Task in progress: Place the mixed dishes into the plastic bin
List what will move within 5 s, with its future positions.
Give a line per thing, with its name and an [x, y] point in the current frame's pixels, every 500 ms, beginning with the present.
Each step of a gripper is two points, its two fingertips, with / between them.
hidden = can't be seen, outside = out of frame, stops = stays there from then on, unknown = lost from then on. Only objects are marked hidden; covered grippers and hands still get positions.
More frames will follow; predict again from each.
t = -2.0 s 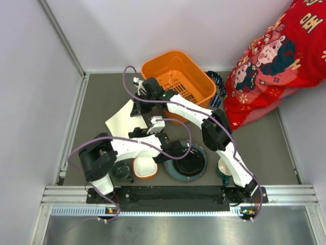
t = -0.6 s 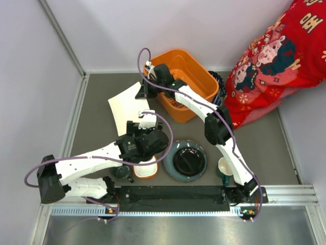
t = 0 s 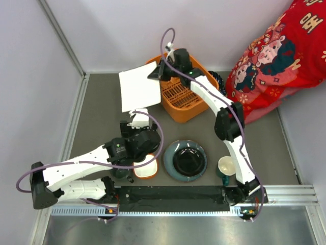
white square plate: [140, 87] [166, 64] [182, 67] [190, 78] [189, 88] [180, 97] [174, 103] [173, 104] [174, 103] [175, 100] [172, 96]
orange plastic bin: [181, 85] [181, 85] [181, 85] [181, 85] [179, 88] [175, 96] [172, 101] [172, 102] stops
robot's right gripper: [149, 77]/[149, 77] [178, 51]/[178, 51] [197, 57]/[197, 57] [200, 70]/[201, 70] [200, 77]/[201, 77] [187, 87]/[188, 87] [185, 92]/[185, 92] [183, 89]/[184, 90] [183, 94]/[183, 95] [182, 81]/[183, 81] [178, 85]/[179, 85]

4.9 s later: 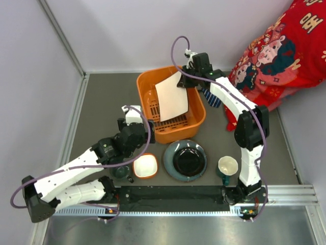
white square plate: [172, 97] [168, 92] [166, 93] [164, 94] [164, 96] [164, 99] [164, 101] [164, 103] [166, 104] [168, 105] [169, 106]
robot's left gripper: [134, 129]/[153, 130] [132, 123]/[150, 123] [133, 123]/[150, 124] [132, 124]/[149, 125] [132, 125]/[149, 126] [130, 126]/[148, 126] [130, 127]/[148, 128] stops
robot's right gripper: [179, 85]/[180, 85] [175, 81]/[176, 81] [173, 82]/[173, 82] [170, 84]/[171, 84] [169, 85]/[171, 86] [167, 85]/[173, 86] [167, 87]/[174, 87] [167, 90]/[176, 90] [168, 93]/[178, 92] [171, 93]/[182, 92] [172, 93]/[184, 91]

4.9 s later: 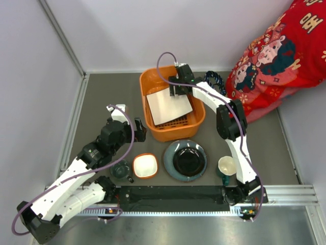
robot's left gripper: [128, 128]/[146, 129] [128, 130]/[145, 130] [128, 130]/[145, 130] [131, 130]/[148, 130] [135, 129]/[152, 130] [142, 131]/[159, 135] [157, 143]/[173, 150] [167, 153]/[182, 160] [171, 155]/[186, 161] [171, 157]/[187, 163] [175, 158]/[187, 162]
robot's right gripper: [172, 93]/[183, 92] [173, 91]/[185, 89] [174, 89]/[187, 87] [177, 74]/[191, 72] [187, 111]/[202, 108] [201, 136]/[214, 135] [200, 134]/[213, 133] [202, 132]/[215, 132] stops

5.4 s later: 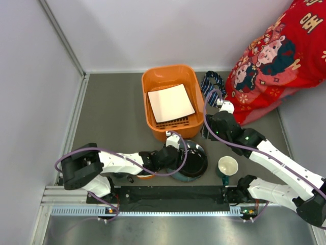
small black plate: [192, 162] [192, 163] [189, 162] [189, 162] [190, 162] [191, 162] [192, 162] [187, 161] [186, 161] [183, 160] [181, 159]
robot's left gripper: [176, 160]/[185, 162] [175, 160]/[180, 161] [172, 158]/[178, 160] [169, 159]/[179, 162] [173, 160]/[180, 162] [175, 161]/[176, 162] [176, 159]/[176, 160] [172, 157]/[172, 157] [172, 156]/[172, 156] [169, 153]/[169, 153] [168, 154]/[168, 154]
robot's right gripper: [202, 130]/[215, 131] [200, 130]/[213, 131] [200, 130]/[212, 131] [199, 130]/[212, 130] [199, 130]/[212, 130] [199, 130]/[212, 130] [199, 130]/[212, 130] [197, 139]/[210, 137] [193, 148]/[204, 144] [190, 152]/[200, 148] [186, 152]/[195, 148]

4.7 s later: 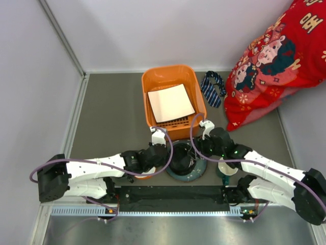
small black plate: [181, 159] [181, 159] [181, 159] [180, 160] [180, 161] [181, 161] [180, 157] [173, 148] [160, 137] [148, 128] [138, 123]
robot's left gripper: [168, 154]/[168, 154] [168, 153]/[168, 154] [168, 153]/[168, 154] [167, 154]/[167, 154] [165, 154]/[166, 154] [168, 154]/[168, 154] [167, 149]/[167, 149] [158, 141]/[158, 141] [143, 132]/[143, 132] [131, 124]/[131, 124] [122, 118]/[122, 118]
robot's right gripper: [188, 152]/[197, 149] [185, 151]/[193, 148] [185, 149]/[191, 146] [187, 148]/[189, 147] [190, 150]/[190, 150] [192, 151]/[192, 151] [192, 145]/[192, 145] [183, 136]/[183, 136] [167, 123]/[167, 123] [154, 113]/[154, 113] [142, 103]/[142, 103]

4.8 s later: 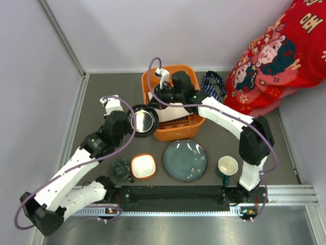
small black plate: [142, 121] [130, 129] [121, 137] [122, 140] [119, 141] [117, 138] [119, 135] [121, 134] [122, 137] stops
robot's left gripper: [125, 120]/[125, 120] [114, 118]/[114, 118] [118, 122]/[118, 122] [115, 122]/[115, 122] [110, 122]/[110, 122] [109, 121]/[109, 121] [107, 122]/[107, 122] [106, 122]/[106, 122] [106, 122]/[106, 122] [105, 122]/[105, 122] [103, 124]/[107, 120]
robot's right gripper: [147, 106]/[147, 106] [132, 101]/[132, 100] [120, 120]/[120, 120] [121, 125]/[121, 125] [118, 126]/[118, 126] [118, 123]/[118, 123] [121, 120]/[121, 120] [125, 120]/[125, 120] [129, 125]/[130, 125] [131, 128]/[133, 127] [127, 120]/[133, 116]

